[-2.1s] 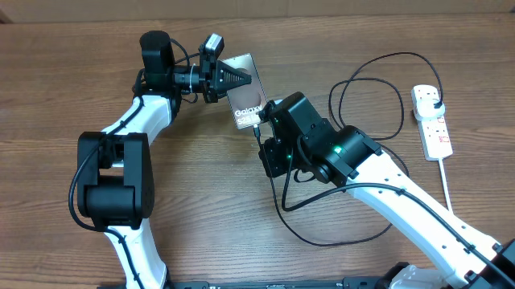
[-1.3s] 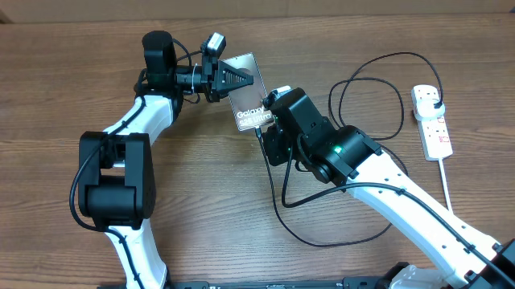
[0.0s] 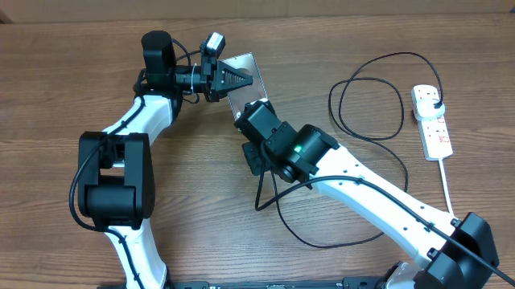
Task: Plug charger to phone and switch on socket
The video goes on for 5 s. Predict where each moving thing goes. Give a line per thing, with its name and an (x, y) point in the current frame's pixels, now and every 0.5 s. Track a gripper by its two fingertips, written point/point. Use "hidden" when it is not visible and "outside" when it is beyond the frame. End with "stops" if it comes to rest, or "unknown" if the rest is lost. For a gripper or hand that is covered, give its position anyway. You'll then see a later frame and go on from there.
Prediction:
Galaxy smartphone: (248, 92) (248, 91) (249, 90) (249, 90) (236, 85) (237, 86) (239, 87) (248, 86) (253, 93) (253, 108) (253, 123)
robot's left gripper: (252, 81)/(252, 80) (249, 79)/(249, 78) (247, 74)/(247, 73) (253, 79)/(253, 78) (242, 74)/(242, 74) (242, 74)/(242, 74) (243, 75)/(243, 74) (252, 76)/(252, 76) (298, 80)/(298, 80) (322, 91)/(322, 91) (261, 115)/(261, 115)
robot's right gripper: (261, 147)/(261, 147) (259, 140)/(259, 140) (259, 132)/(259, 132) (256, 139)/(273, 133) (252, 147)/(275, 139) (250, 141)/(264, 136) (252, 140)/(252, 140) (238, 144)/(274, 130) (315, 111)/(373, 100) (379, 101)/(443, 107) (318, 82)/(371, 85)

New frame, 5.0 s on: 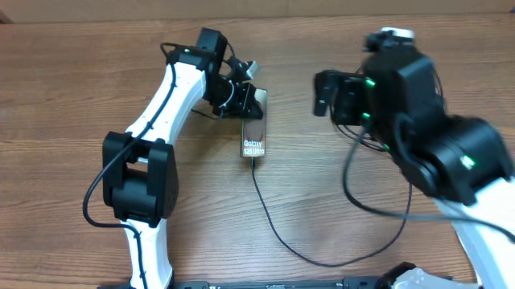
Galaxy smartphone: (253, 123) (259, 134) (264, 149) stops
robot's left gripper: (261, 115)/(261, 115) (269, 133)/(269, 133) (263, 142)/(276, 138) (254, 141)/(283, 134) (249, 140)/(279, 135) (243, 138)/(274, 134) (217, 138)/(251, 141) (185, 43)/(232, 51) (103, 101)/(167, 108) (104, 115)/(166, 123) (104, 115)/(166, 123)
robot's right gripper: (318, 82)/(371, 85) (309, 83)/(357, 91) (314, 79)/(361, 89) (313, 77)/(361, 88) (313, 77)/(361, 88) (314, 75)/(361, 86) (398, 82)/(404, 86) (491, 95)/(491, 95) (461, 108)/(461, 108) (450, 116)/(450, 117) (444, 118)/(444, 118)

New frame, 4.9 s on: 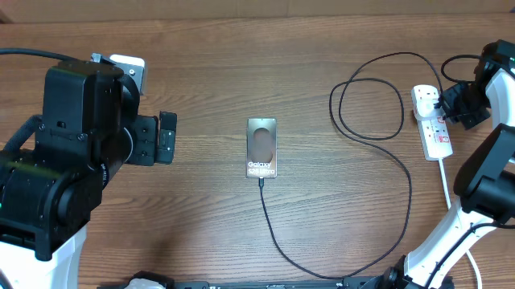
robot's left gripper: (104, 115)/(166, 123) (104, 115)/(166, 123) (88, 128)/(155, 135) (7, 197)/(89, 183) outside outside outside outside outside outside (97, 181)/(157, 185)
robot's right gripper: (447, 117)/(447, 117) (437, 123)/(437, 123) (497, 85)/(497, 85) outside outside outside (498, 60)/(498, 60) outside outside outside outside

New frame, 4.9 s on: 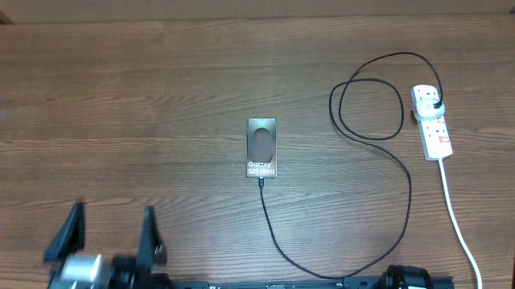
robot's left gripper: (85, 196)/(149, 200) (129, 163)/(176, 166) (125, 166)/(170, 164) (130, 171)/(172, 167) stops
robot's right gripper: outside outside outside outside outside outside outside outside outside outside (440, 181)/(497, 180)

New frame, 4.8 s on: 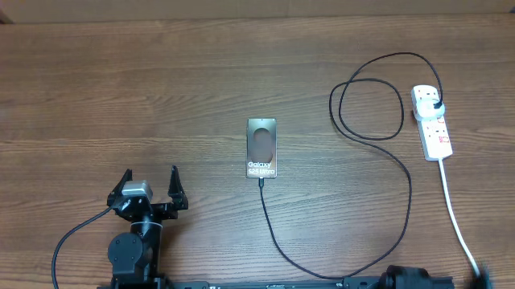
robot's right gripper: (490, 268)/outside (402, 155)/(447, 157) (384, 155)/(424, 157) (380, 159)/(418, 161) stops

